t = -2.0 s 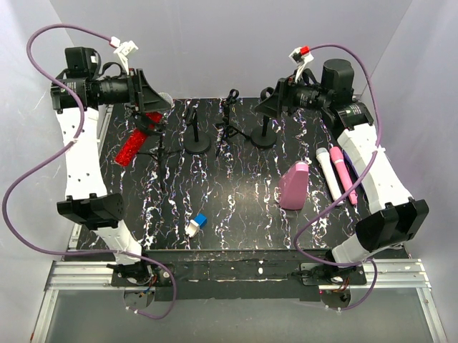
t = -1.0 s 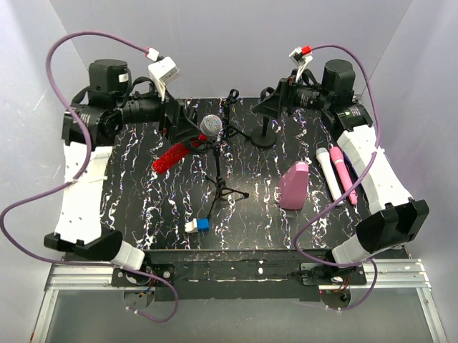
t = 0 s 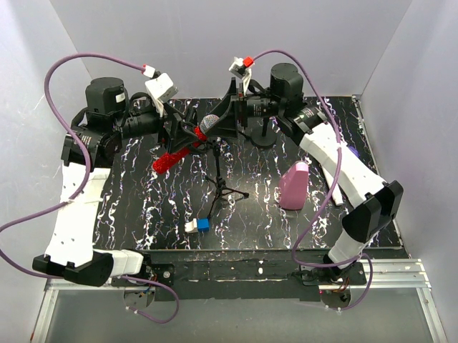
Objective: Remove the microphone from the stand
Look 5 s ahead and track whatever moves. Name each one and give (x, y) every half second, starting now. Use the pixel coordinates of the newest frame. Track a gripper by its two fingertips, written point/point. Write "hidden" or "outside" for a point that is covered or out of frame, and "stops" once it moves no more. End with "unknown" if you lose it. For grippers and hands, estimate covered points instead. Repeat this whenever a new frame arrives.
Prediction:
red glitter microphone: (187, 144) (194, 138) (219, 115) (233, 98) (243, 88) (246, 75) (260, 61) (299, 112) (319, 175) (317, 192) (313, 190)
robot's left gripper: (184, 116)/(198, 136) (189, 120)/(198, 136) (189, 120)/(197, 136) (205, 90)/(217, 115) (249, 106)/(253, 114) (253, 91)/(258, 99) (255, 84)/(264, 98) (229, 56)/(247, 79) (201, 42)/(227, 65) (168, 69)/(197, 95) (168, 103)/(192, 130)
robot's right gripper: (205, 131)/(207, 117) (206, 127)/(208, 117) (249, 89)/(251, 80) (260, 69)/(265, 57) (252, 63)/(257, 49) (241, 74)/(248, 65) (239, 70)/(243, 66) (304, 107)/(313, 102) (312, 177)/(321, 175) (308, 191)/(316, 190) (310, 185)/(324, 183)

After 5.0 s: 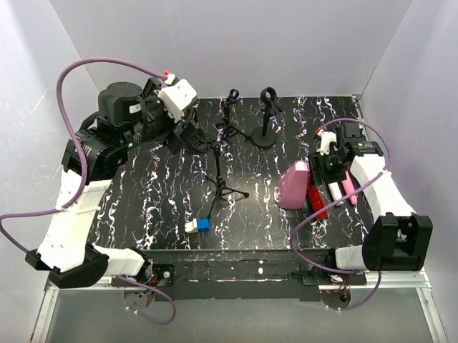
black tripod stand with shock mount: (215, 171) (212, 171) (210, 171) (210, 171) (210, 171) (212, 167) (214, 159) (214, 158) (214, 158) (214, 158) (217, 161)
robot's left gripper: (168, 104)/(192, 131) (183, 108)/(193, 143) (190, 84)/(197, 123) (183, 114)/(185, 152) (195, 126)/(191, 148) (196, 135)/(194, 148) (207, 130)/(210, 141) (204, 131)/(208, 141) (202, 134)/(206, 144) (201, 134)/(205, 145) (205, 130)/(208, 140)
robot's right gripper: (310, 185)/(324, 182) (280, 157)/(290, 148) (260, 165)/(267, 156) (257, 167)/(263, 158) (256, 169)/(262, 161) (245, 160)/(251, 154) (230, 160)/(235, 158) (221, 156)/(227, 159) (219, 156)/(222, 158) (219, 157)/(219, 158) (226, 163)/(226, 163)

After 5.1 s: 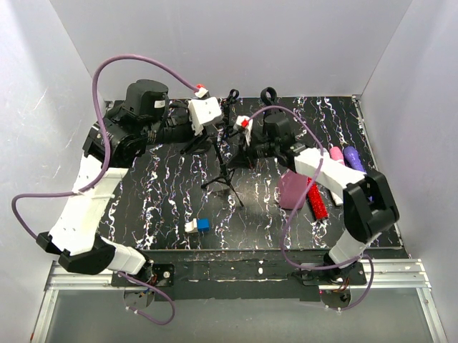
robot's right gripper: (227, 164)/(227, 163) (229, 168)/(231, 151) (235, 161)/(239, 147) (228, 162)/(234, 161) (226, 163)/(232, 163) (231, 172)/(239, 170) (224, 159)/(230, 159) (225, 162)/(232, 161) (232, 171)/(238, 168) (226, 157)/(232, 156) (233, 169)/(240, 169)

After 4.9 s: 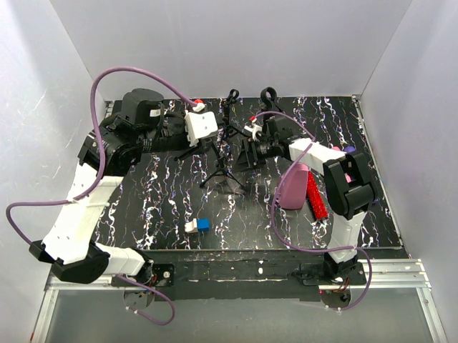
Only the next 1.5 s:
black tripod stand with shock mount: (217, 159) (219, 164) (221, 168) (223, 172)
robot's left gripper: (203, 137)/(206, 147) (207, 134)/(210, 144) (218, 106)/(228, 136) (173, 78)/(204, 95)
robot's right gripper: (232, 170)/(239, 170) (233, 158)/(239, 156) (249, 138)/(257, 133) (287, 88)/(312, 87)

